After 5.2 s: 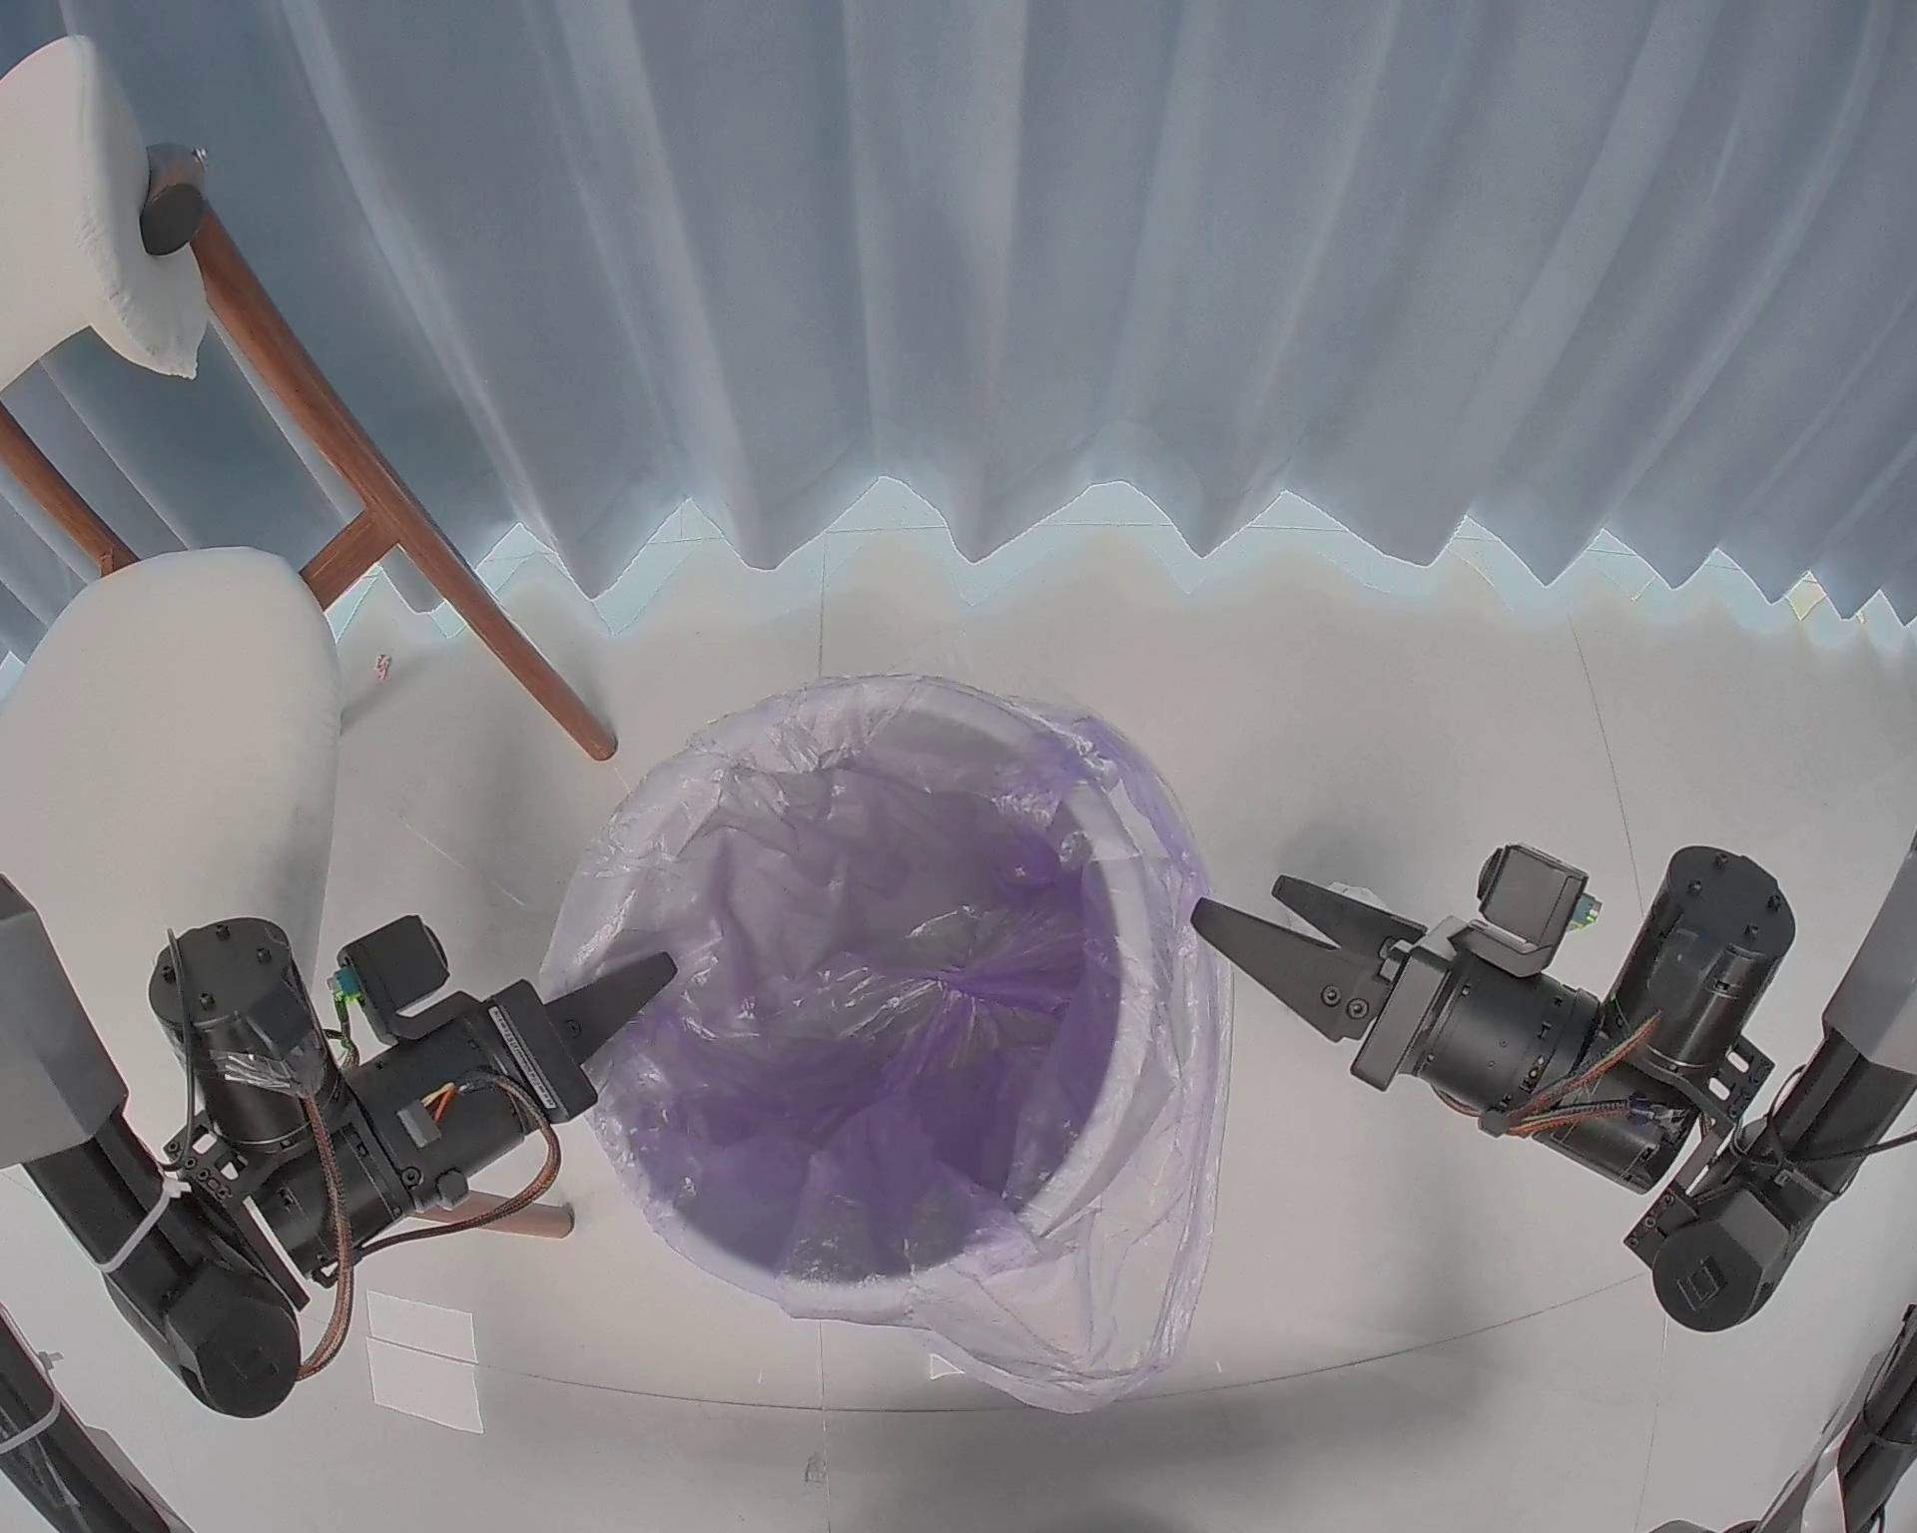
round white trash bin: (875, 1000) (881, 1003) (887, 1018) (892, 1028) (896, 1037) (910, 962) (930, 889) (947, 889) (962, 913) (951, 944) (964, 944)
purple plastic bag: (899, 1030) (905, 1036) (914, 1039) (910, 1049) (908, 1058) (918, 981) (934, 912) (947, 916) (958, 940) (949, 968) (959, 965)
robot's left gripper: (655, 970)/(666, 965) (661, 972)/(672, 967) (664, 987)/(675, 982) (666, 989)/(677, 984) (672, 994)/(684, 990) (656, 936)/(670, 930) (735, 862)/(751, 856) (775, 830)/(790, 824) (790, 894)/(805, 890) (786, 922)/(800, 918) (759, 921)/(825, 903)
robot's right gripper: (1207, 923)/(1284, 902) (1188, 956)/(1244, 934) (1243, 920)/(1247, 919) (1229, 956)/(1233, 956) (1209, 976)/(1283, 965) (1329, 831)/(1378, 848) (1377, 649)/(1439, 713) (1365, 646)/(1427, 706) (1353, 657)/(1418, 713) (1344, 676)/(1414, 725) (1339, 681)/(1408, 727)

